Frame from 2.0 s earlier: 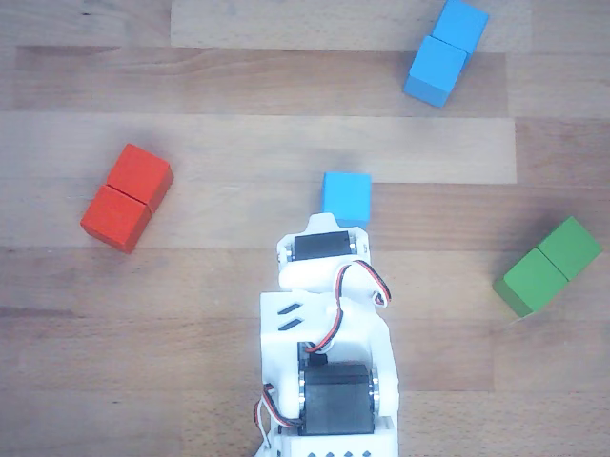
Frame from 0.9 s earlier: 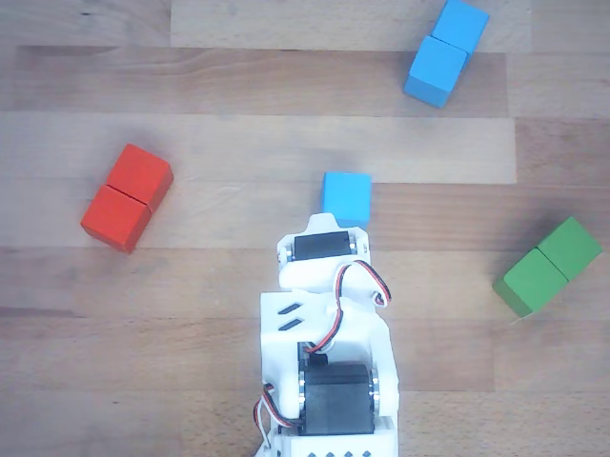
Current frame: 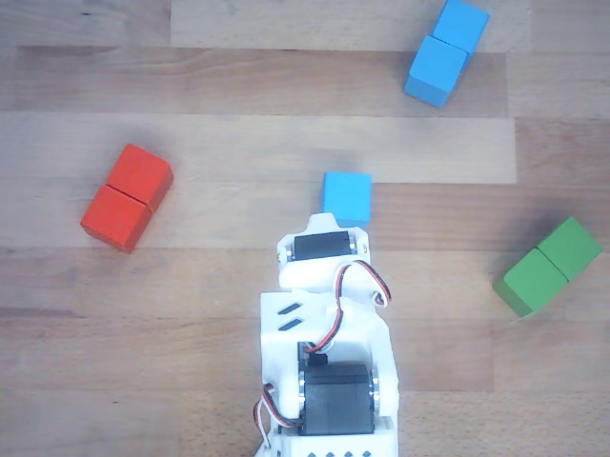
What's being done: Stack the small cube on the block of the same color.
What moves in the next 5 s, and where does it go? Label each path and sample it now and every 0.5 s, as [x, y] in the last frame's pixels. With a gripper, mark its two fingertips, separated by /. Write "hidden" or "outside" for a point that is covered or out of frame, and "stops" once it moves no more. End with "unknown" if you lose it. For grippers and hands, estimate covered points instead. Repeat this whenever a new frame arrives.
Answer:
white robot gripper: [323, 227]/[324, 238] [326, 150]/[327, 163] [330, 128]/[330, 141] [340, 175]/[341, 192] [343, 184]/[345, 227] [341, 171]/[345, 242] [340, 170]/[345, 239] [339, 170]/[344, 235] [340, 176]/[344, 230] [341, 183]/[344, 224] [346, 153]/[348, 193]

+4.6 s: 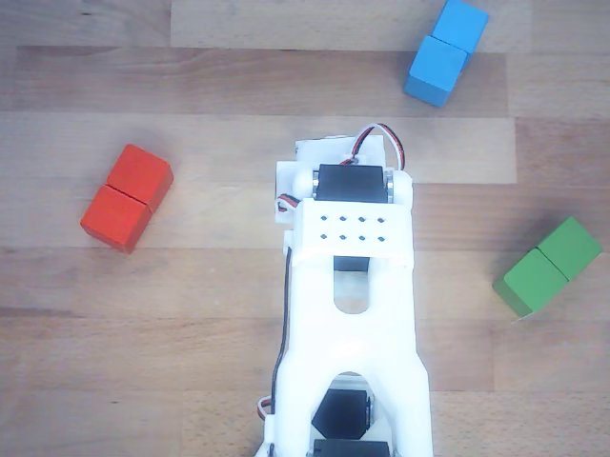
white robot gripper: [341, 185]/[344, 223] [348, 145]/[349, 185] [364, 97]/[364, 139] [420, 30]/[415, 72] [455, 27]/[447, 69] [450, 31]/[443, 71] [447, 32]/[439, 72] [448, 27]/[439, 72] [453, 4]/[439, 72] [532, 25]/[502, 91] [555, 53]/[522, 113]

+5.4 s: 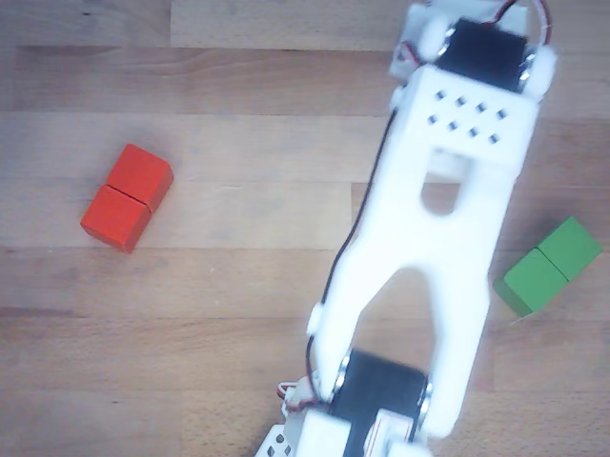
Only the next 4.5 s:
white robot gripper: [463, 46]/[448, 101] [363, 129]/[362, 147] [326, 174]/[327, 185] [324, 182]/[325, 191] stops

